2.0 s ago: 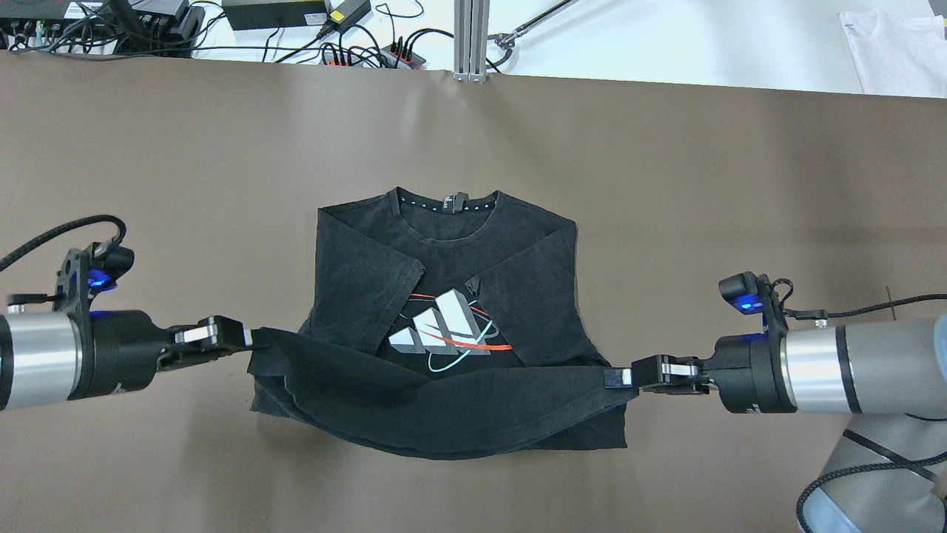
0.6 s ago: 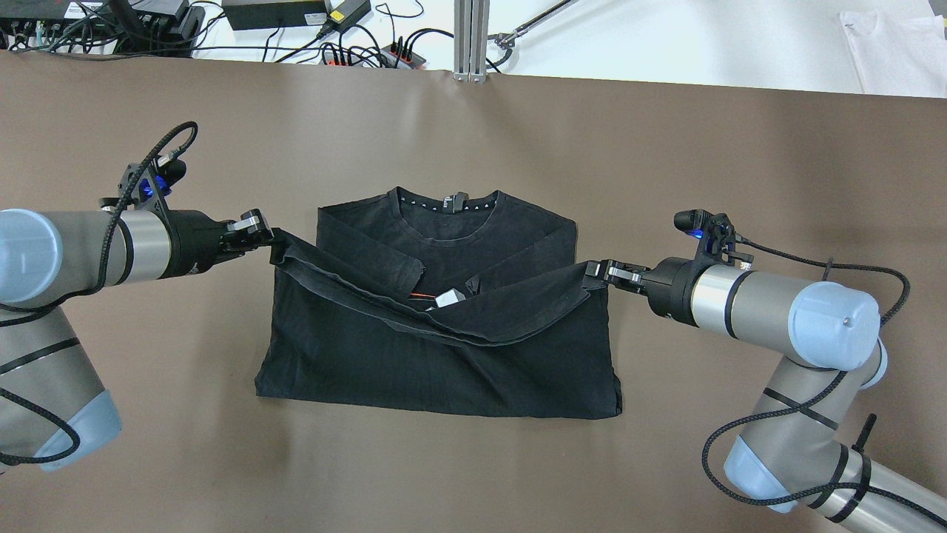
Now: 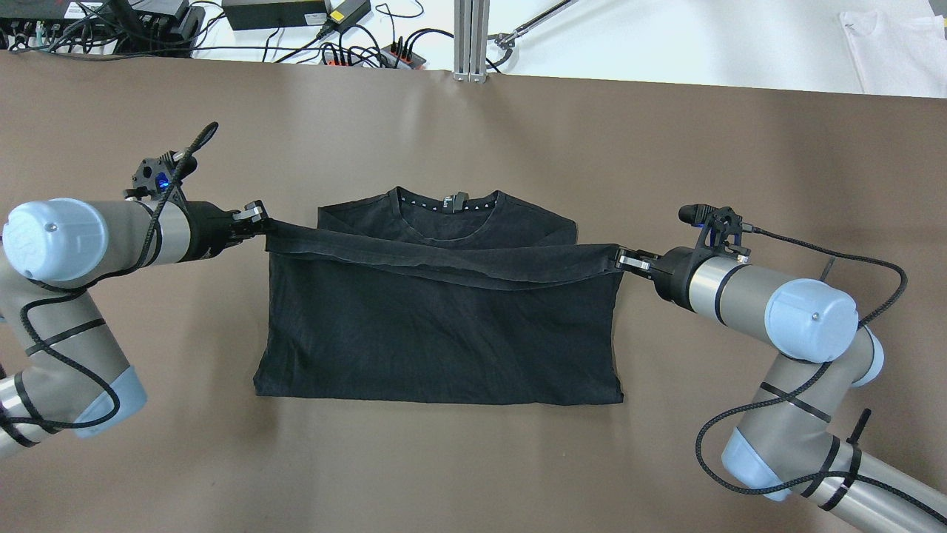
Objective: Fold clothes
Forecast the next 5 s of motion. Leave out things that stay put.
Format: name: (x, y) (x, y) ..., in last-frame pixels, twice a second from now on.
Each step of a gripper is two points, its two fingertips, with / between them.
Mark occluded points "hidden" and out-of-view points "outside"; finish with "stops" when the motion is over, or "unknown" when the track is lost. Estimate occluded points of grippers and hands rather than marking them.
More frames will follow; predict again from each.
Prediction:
black T-shirt: (442, 308) (442, 298) (444, 285) stops
robot's left gripper: (273, 225)/(274, 224) (273, 203)/(274, 203) (266, 187)/(267, 187) (280, 175)/(281, 175) (289, 169)/(290, 169) (281, 172)/(296, 164) (270, 174)/(312, 152) (286, 161)/(331, 136) stops
robot's right gripper: (611, 251)/(613, 251) (619, 240)/(620, 240) (638, 223)/(639, 223) (622, 206)/(624, 206) (607, 199)/(608, 199) (597, 196)/(616, 203) (583, 212)/(626, 226) (581, 288)/(624, 302) (592, 327)/(635, 343) (581, 355)/(623, 373) (582, 364)/(621, 379)

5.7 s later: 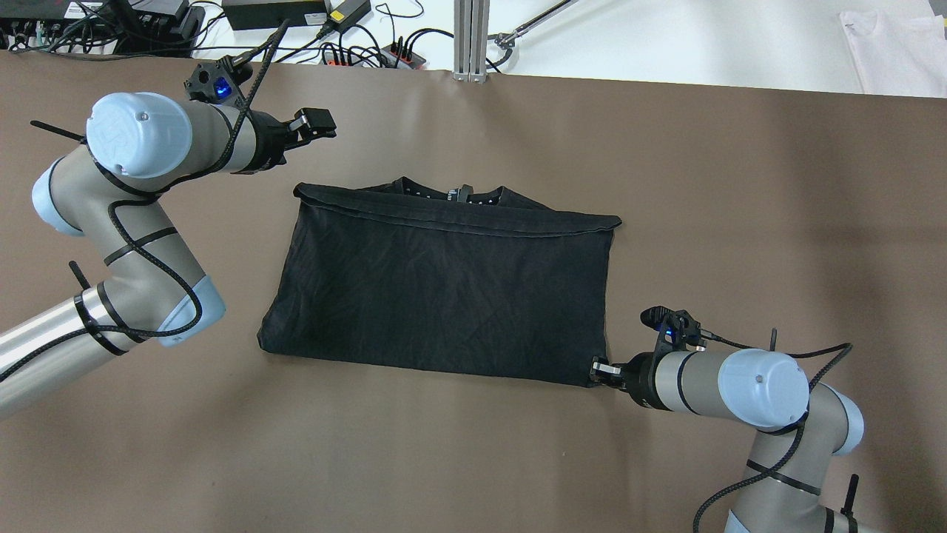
black T-shirt: (442, 283) (441, 293) (445, 330) (449, 367) (447, 375) stops
robot's left gripper: (286, 156)/(331, 131) (285, 154)/(330, 129) (279, 148)/(324, 123) (276, 149)/(322, 124) (271, 154)/(316, 129) (260, 194)/(307, 172) (249, 246)/(295, 227) (242, 292)/(287, 277) (248, 315)/(293, 302) (246, 319)/(292, 306) (246, 323)/(290, 312)
robot's right gripper: (591, 375)/(594, 376) (581, 384)/(583, 384) (545, 466)/(547, 467) outside (497, 520)/(523, 525) (508, 449)/(556, 462) (525, 398)/(572, 409) (542, 368)/(587, 380) stops

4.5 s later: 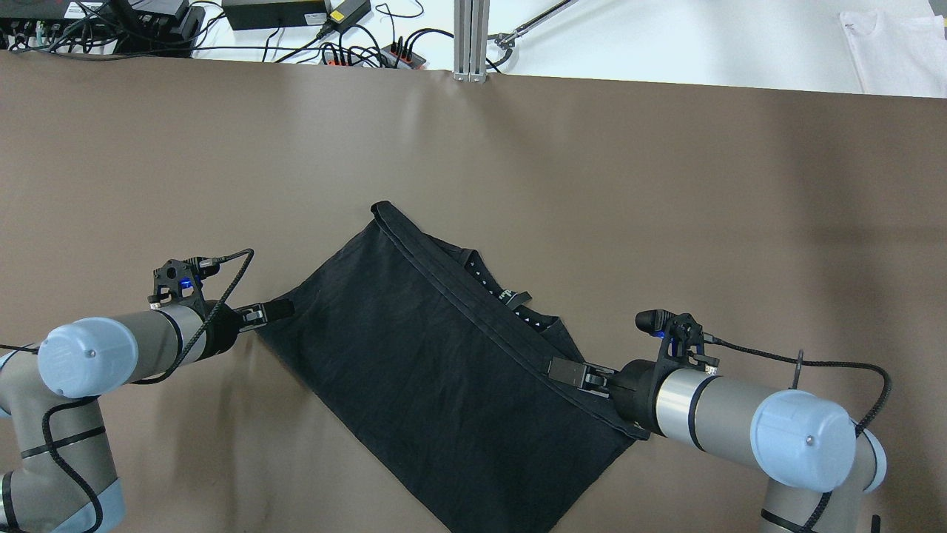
black T-shirt: (447, 375) (447, 375) (447, 375) (450, 374) (446, 361) (435, 334) (436, 315) stops
robot's left gripper: (246, 319)/(292, 306) (245, 323)/(290, 312) (270, 321)/(284, 318) (289, 313)/(290, 313) (294, 252)/(295, 251) (320, 189)/(321, 189) (358, 156)/(359, 155) (365, 152)/(366, 152) (370, 149)/(371, 149) (366, 141)/(386, 136) (356, 127)/(404, 118)
robot's right gripper: (544, 365)/(589, 378) (546, 361)/(591, 375) (548, 356)/(593, 370) (549, 353)/(594, 367) (547, 355)/(592, 369) (546, 356)/(591, 371) (547, 357)/(592, 370) (547, 357)/(592, 371) (547, 357)/(592, 371) (546, 357)/(591, 371) (517, 348)/(568, 356)

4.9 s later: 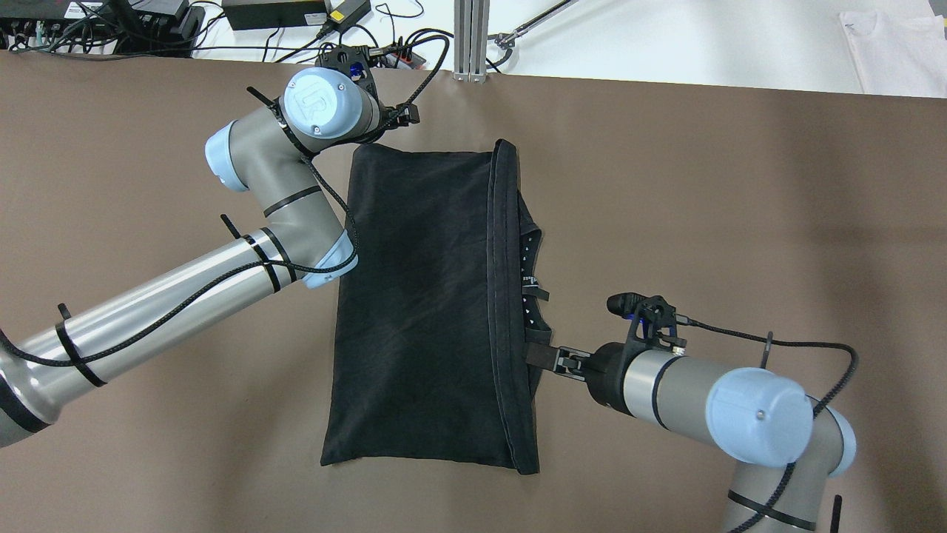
robot's left gripper: (359, 130)/(404, 121) (330, 126)/(378, 118) (290, 139)/(339, 131) stops
robot's right gripper: (527, 351)/(575, 363) (517, 341)/(570, 340) (496, 294)/(547, 292) (484, 253)/(532, 251) (484, 249)/(532, 247) (486, 250)/(531, 247) (495, 247)/(521, 245) (503, 238)/(524, 236) (507, 237)/(530, 234) (492, 238)/(524, 234) (495, 242)/(527, 238)

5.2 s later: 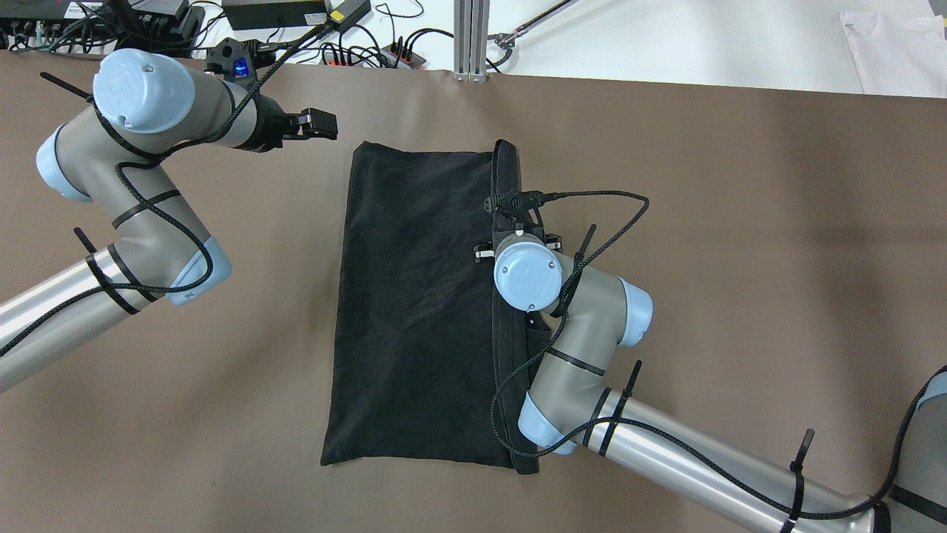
robot's right gripper: (497, 243)/(529, 239) (510, 248)/(542, 243) (538, 251)/(570, 245) (537, 239)/(571, 234) (519, 263)/(557, 259) (521, 275)/(558, 270) (553, 282)/(591, 276) (557, 281)/(601, 274) (530, 273)/(581, 266) (519, 266)/(567, 260) (525, 258)/(572, 250)

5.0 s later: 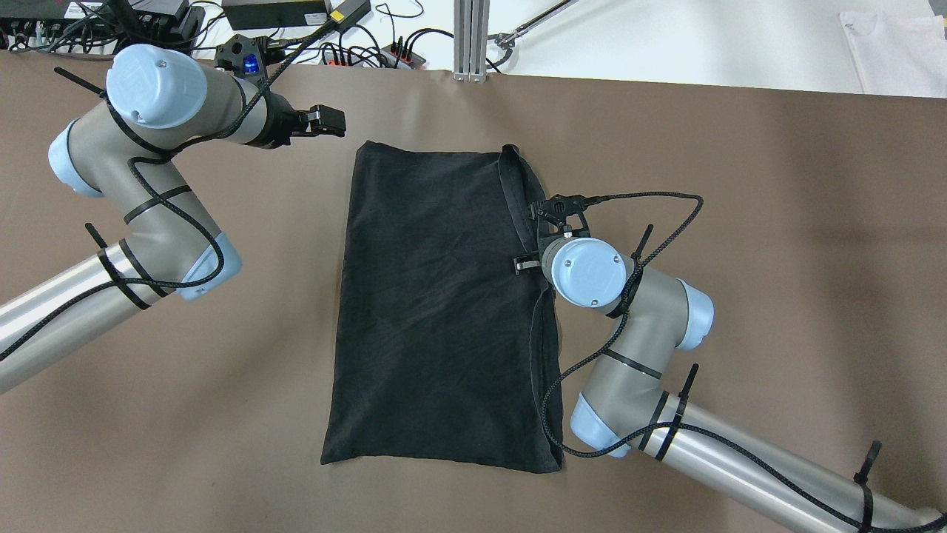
robot's right gripper: (524, 259)/(571, 252) (553, 246)/(599, 235) (568, 229)/(614, 218) (528, 201)/(575, 197) (491, 190)/(535, 192) (495, 220)/(538, 220) (503, 223)/(546, 224) (502, 222)/(546, 231) (499, 289)/(541, 308) (510, 341)/(552, 361) (503, 398)/(545, 415)

